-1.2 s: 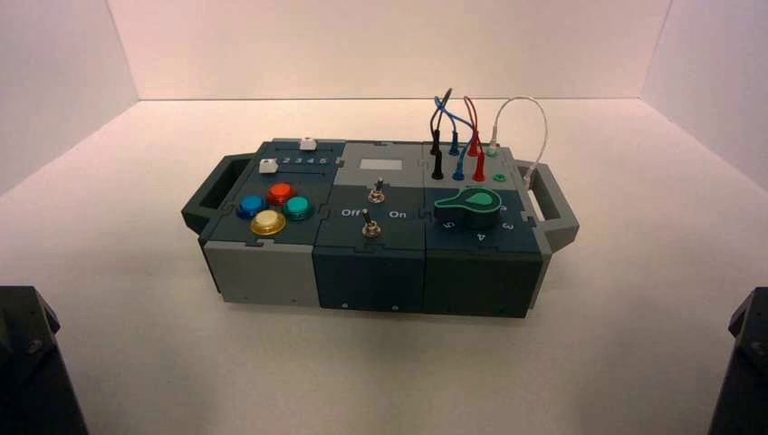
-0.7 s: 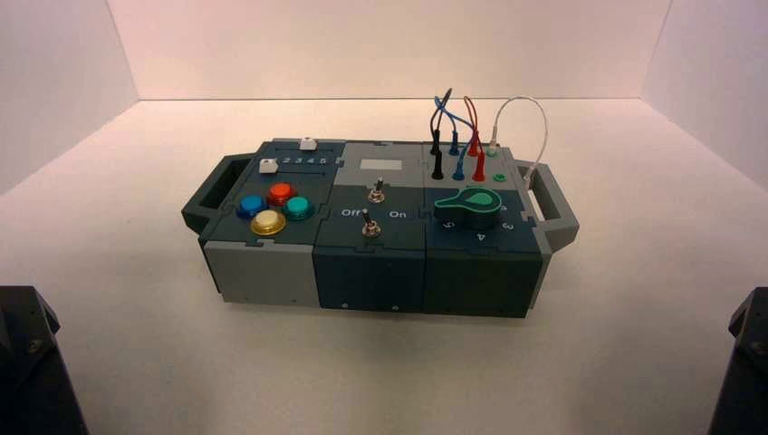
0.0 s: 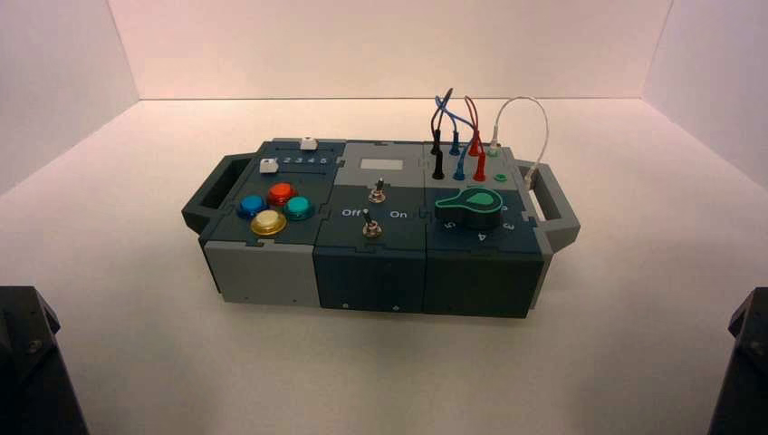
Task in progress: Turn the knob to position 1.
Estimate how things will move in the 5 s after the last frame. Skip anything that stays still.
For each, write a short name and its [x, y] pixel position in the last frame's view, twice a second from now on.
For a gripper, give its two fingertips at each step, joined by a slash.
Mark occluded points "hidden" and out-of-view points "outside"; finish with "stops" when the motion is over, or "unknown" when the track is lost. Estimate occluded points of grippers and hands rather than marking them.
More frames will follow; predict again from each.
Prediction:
robot's left gripper: outside outside [239, 3]/[240, 3] [240, 33]/[240, 33] [245, 40]/[245, 40] [247, 46]/[247, 46] [246, 45]/[247, 45] [240, 52]/[240, 52] [237, 63]/[237, 63] stops
robot's right gripper: outside outside [627, 33]/[628, 34] [568, 87]/[569, 87] [513, 122]/[514, 123] [477, 161]/[478, 161] [471, 183]/[472, 183] [450, 209]/[451, 209] [446, 218]/[447, 219] stops

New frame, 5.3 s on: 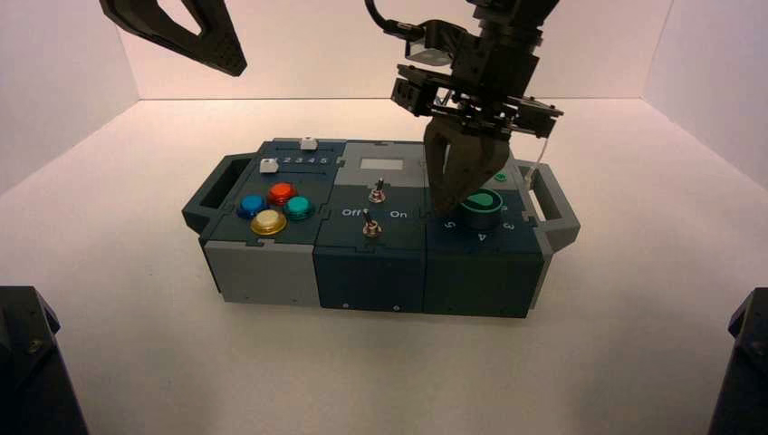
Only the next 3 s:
robot's right gripper: [438, 210]/[438, 210] [444, 205]/[444, 205] [438, 201]/[439, 201] [443, 194]/[444, 194] [440, 190]/[441, 190] [431, 148]/[432, 148] [456, 137]/[456, 137]

